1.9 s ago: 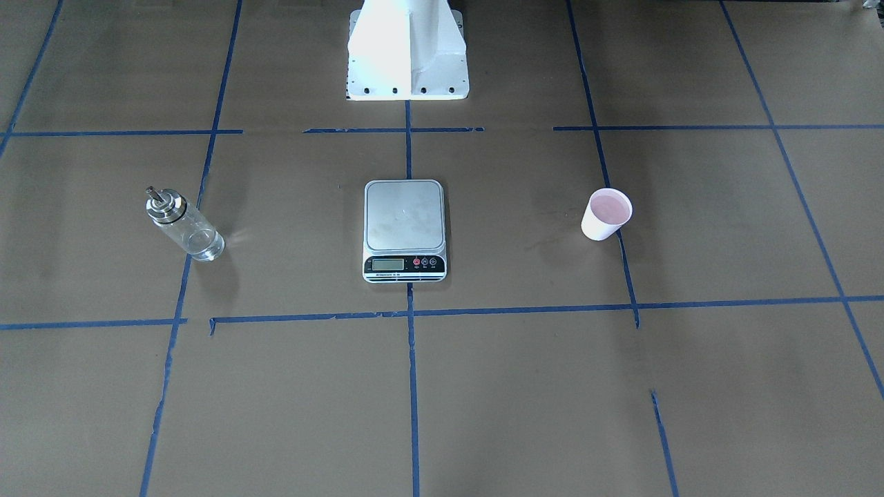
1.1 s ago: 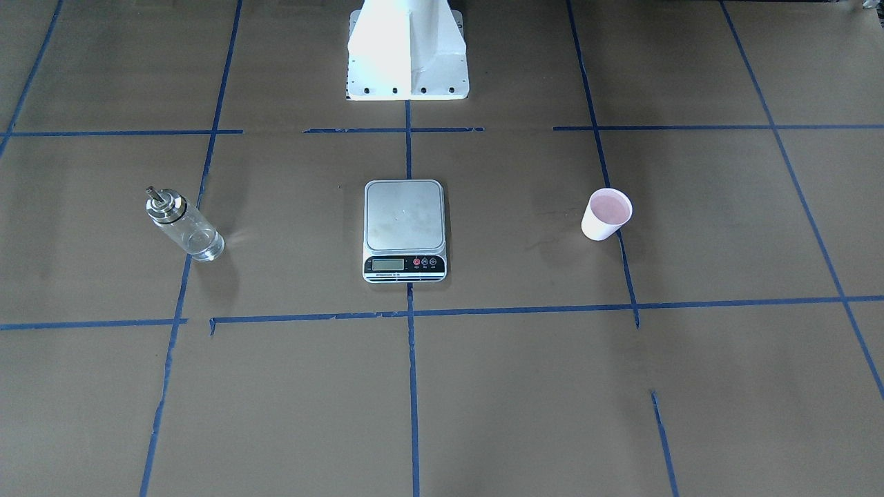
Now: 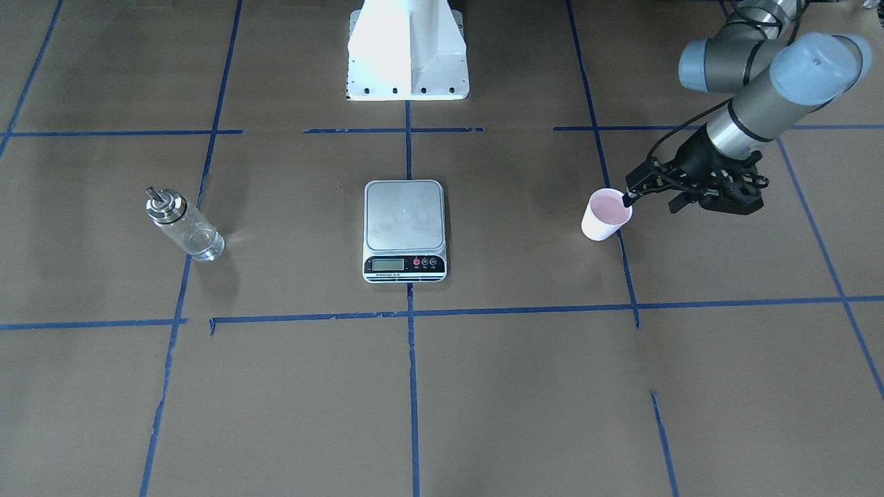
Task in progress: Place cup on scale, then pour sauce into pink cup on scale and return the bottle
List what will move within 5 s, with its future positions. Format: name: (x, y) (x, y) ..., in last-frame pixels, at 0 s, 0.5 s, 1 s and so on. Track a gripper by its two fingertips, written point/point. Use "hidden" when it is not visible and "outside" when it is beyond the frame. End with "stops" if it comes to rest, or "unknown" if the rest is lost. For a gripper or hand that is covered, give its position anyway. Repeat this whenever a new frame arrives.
pink cup: (605, 214) (605, 214) (605, 214) (585, 213) (565, 212) (493, 203) (432, 200) (409, 203) stops
robot's left gripper: (668, 210)/(626, 203) (653, 217)/(611, 213) (642, 216)/(610, 213) (624, 213)/(623, 213) (603, 206)/(602, 206) (513, 197)/(511, 197) (444, 195)/(442, 195) (424, 198)/(422, 198) (424, 196)/(413, 196) (428, 171)/(395, 168) (492, 174)/(457, 170)
robot's right gripper: outside outside outside outside outside (20, 180)/outside (50, 178)/(1, 192) (57, 177)/(9, 190) (61, 175)/(13, 189) (105, 158)/(57, 171) (183, 146)/(135, 162)

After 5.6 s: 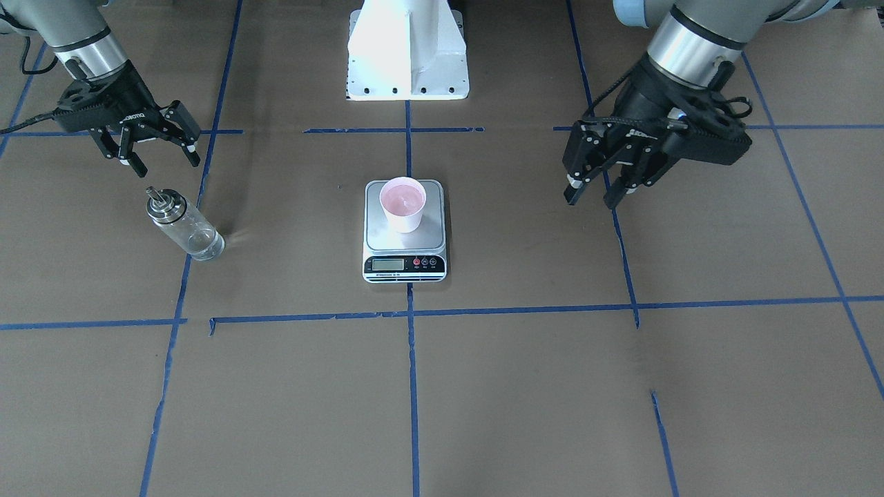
clear glass bottle with metal spout: (186, 226) (186, 226) (186, 226) (186, 226) (186, 226) (186, 226) (186, 226) (187, 226) (187, 225) (188, 224) (210, 208)
robot's left gripper: (603, 204)/(568, 200) (680, 219)/(641, 215) (749, 222)/(706, 214) (756, 224)/(712, 215) (755, 224)/(711, 215) (754, 224)/(711, 216) (754, 223)/(710, 215) (756, 223)/(711, 215) (758, 223)/(713, 215) (760, 224)/(714, 216) (768, 224)/(722, 216)
robot's right gripper: (198, 164)/(148, 175) (226, 169)/(176, 175) (231, 179)/(181, 183) (237, 194)/(191, 200) (226, 200)/(176, 205) (218, 211)/(166, 215) (213, 223)/(159, 226) (213, 229)/(159, 232) (218, 234)/(165, 237) (211, 239)/(171, 241) (216, 229)/(175, 232)

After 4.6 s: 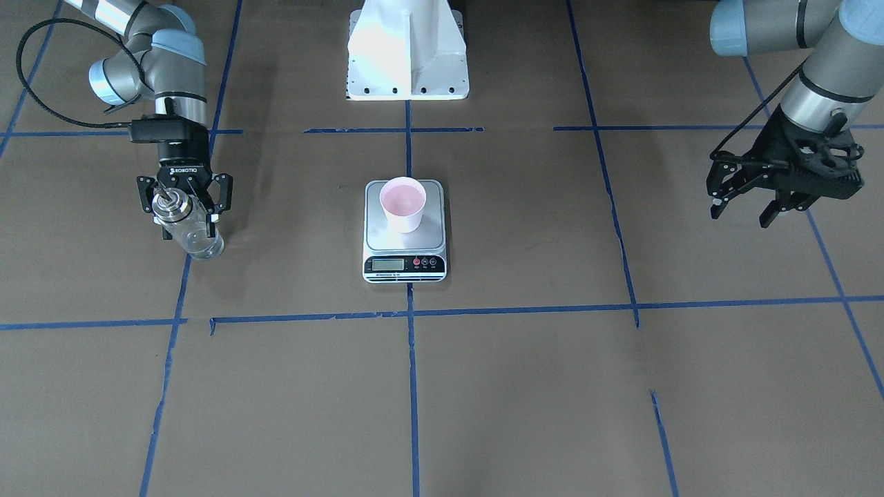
clear glass bottle with metal spout: (188, 224) (214, 206) (240, 187) (260, 179) (279, 176) (297, 172) stops
robot's right gripper: (210, 239)/(172, 241) (219, 227)/(177, 229) (251, 204)/(207, 203) (304, 194)/(264, 190) (319, 190)/(285, 182) (312, 186)/(288, 182) (308, 182)/(292, 183) (310, 182)/(297, 184) (303, 181)/(294, 183) stops

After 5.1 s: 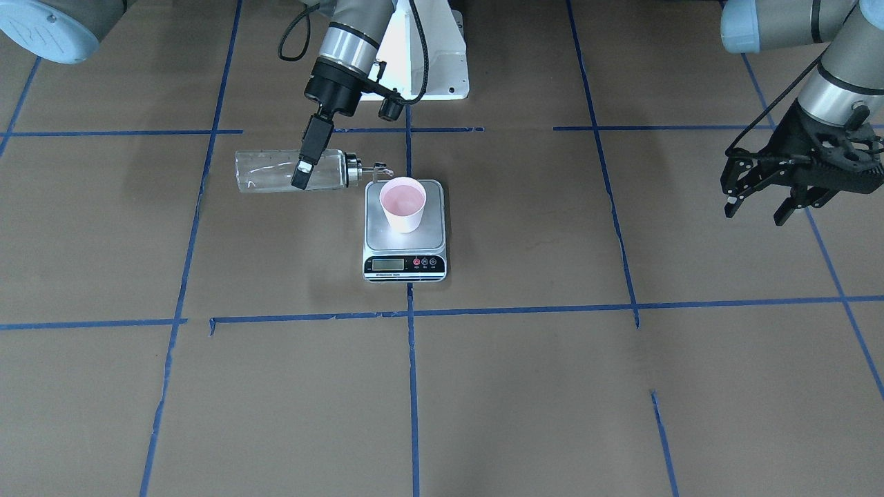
clear glass bottle with metal spout: (300, 170) (297, 171) (295, 171) (292, 172) (291, 173) (294, 175) (304, 177) (272, 179) (239, 187) (206, 207) (191, 213)
robot's right gripper: (301, 182)/(300, 186) (295, 184)/(297, 188) (294, 184)/(296, 188) (290, 186)/(292, 190) (290, 186)/(290, 190) (300, 189)/(285, 186) (320, 193)/(284, 189) (303, 193)/(262, 186) (252, 208)/(211, 200) (223, 227)/(185, 220) (203, 236)/(167, 229)

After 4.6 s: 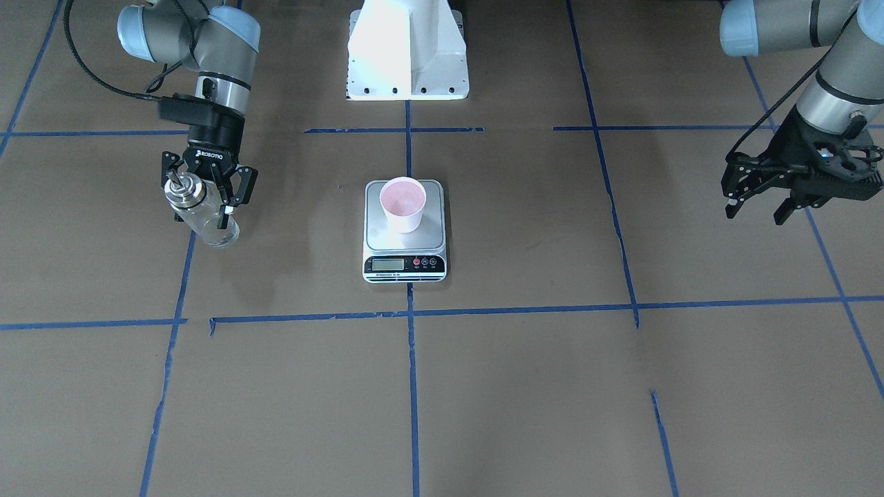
clear glass bottle with metal spout: (202, 210) (190, 214) (182, 216) (186, 214) stops
robot's right gripper: (221, 229)/(183, 222) (201, 236)/(164, 229) (197, 237)/(162, 229) (202, 235)/(167, 227) (205, 234)/(170, 227) (205, 234)/(170, 227) (206, 234)/(169, 227) (218, 227)/(168, 217) (229, 202)/(179, 195) (217, 167)/(166, 164) (165, 163)/(114, 162)

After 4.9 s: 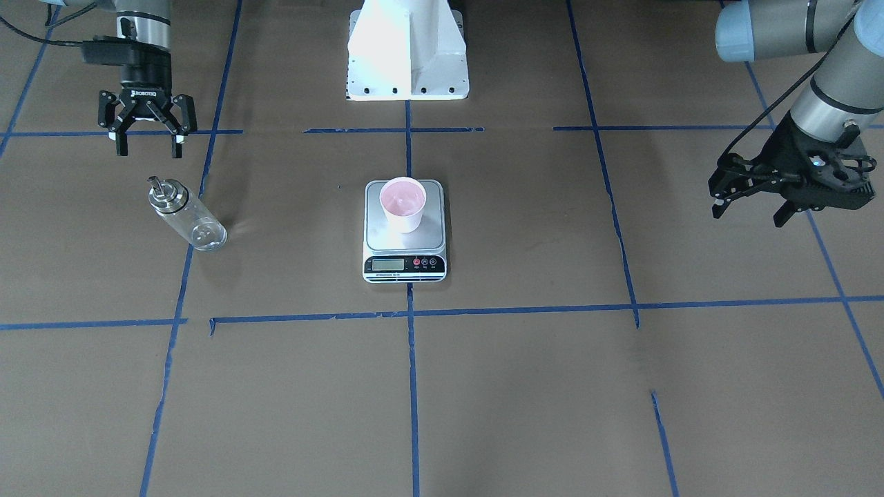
robot's left gripper: (774, 223)/(717, 215) (773, 224)/(716, 215) (782, 226)/(724, 216) (857, 240)/(791, 226) outside outside outside stops
robot's right gripper: (178, 160)/(127, 158) (133, 180)/(80, 182) (75, 233)/(14, 237) outside outside outside outside stops

